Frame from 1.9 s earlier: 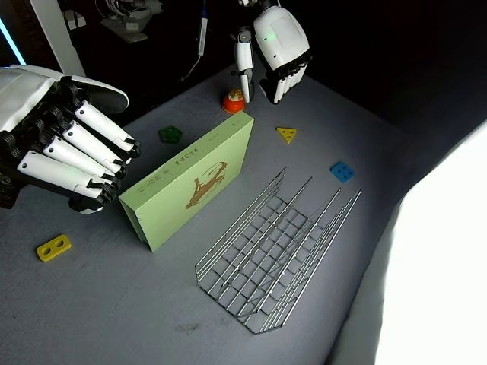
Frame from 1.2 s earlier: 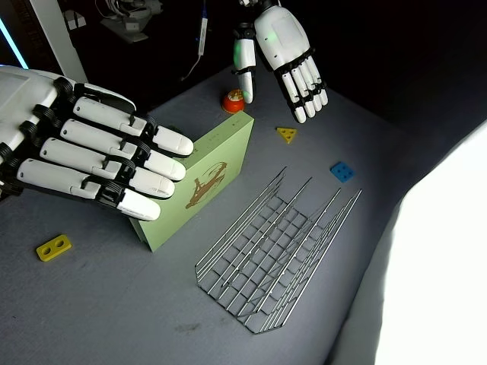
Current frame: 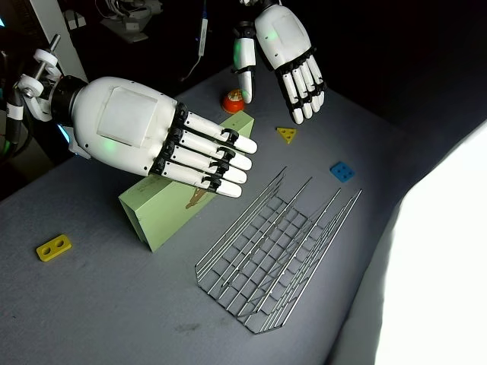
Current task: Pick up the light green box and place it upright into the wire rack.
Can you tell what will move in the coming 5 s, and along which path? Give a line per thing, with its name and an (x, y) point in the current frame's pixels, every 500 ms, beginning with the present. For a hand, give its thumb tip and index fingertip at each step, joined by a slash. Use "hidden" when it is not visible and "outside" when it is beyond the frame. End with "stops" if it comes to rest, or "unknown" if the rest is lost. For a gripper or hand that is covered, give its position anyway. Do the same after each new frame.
light green box: (190, 179) (190, 179) (190, 179) (189, 179) (188, 178) (196, 169) (203, 159) (211, 150) (225, 154) (240, 162) (252, 172)
left robot hand: (196, 133)/(256, 148) (201, 135)/(259, 149) (204, 139)/(263, 152) (202, 143)/(245, 158) (199, 146)/(226, 164) (207, 136)/(235, 154) (215, 126)/(243, 143) (222, 116)/(252, 133) (238, 107)/(273, 124) (256, 115)/(292, 130) (272, 130)/(305, 143)
right robot hand: (247, 102)/(299, 122) (248, 102)/(300, 122) (247, 102)/(301, 122) (248, 102)/(301, 122) (248, 102)/(301, 122) (248, 102)/(300, 123) (247, 103)/(299, 124) (247, 103)/(298, 125) (249, 102)/(300, 123) (251, 100)/(303, 121) (256, 97)/(308, 118)

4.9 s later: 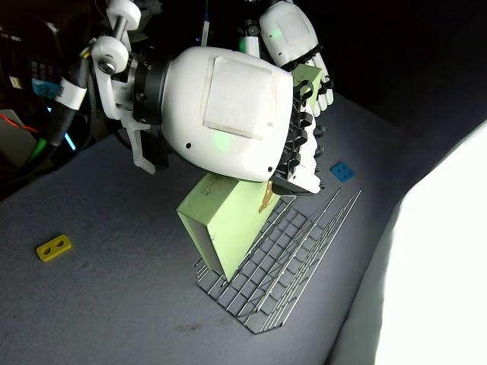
light green box: (252, 173) (253, 169) (247, 176) (248, 181) (250, 186) (251, 190) (253, 193) (256, 194) (256, 197) (255, 202) (257, 209)
left robot hand: (271, 132)/(304, 144) (274, 126)/(310, 139) (266, 135)/(301, 149) (267, 142)/(301, 156) (268, 148)/(302, 163) (270, 154)/(303, 170) (272, 158)/(305, 174) (275, 157)/(309, 173) (272, 157)/(306, 172) (270, 161)/(308, 177) (270, 165)/(318, 184)
right robot hand: (255, 98)/(307, 119) (261, 95)/(313, 116) (267, 94)/(317, 119) (267, 94)/(318, 118) (267, 95)/(318, 118) (266, 96)/(318, 118) (265, 96)/(315, 117) stops

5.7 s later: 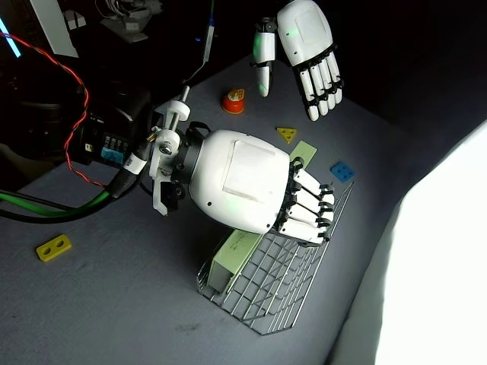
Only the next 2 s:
left robot hand: (271, 170)/(332, 193) (278, 145)/(345, 179) (207, 105)/(274, 170) (189, 119)/(196, 176) (185, 103)/(189, 153)
right robot hand: (263, 96)/(314, 120) (264, 95)/(315, 119) (261, 91)/(305, 121) (269, 85)/(287, 97) (267, 83)/(291, 91)

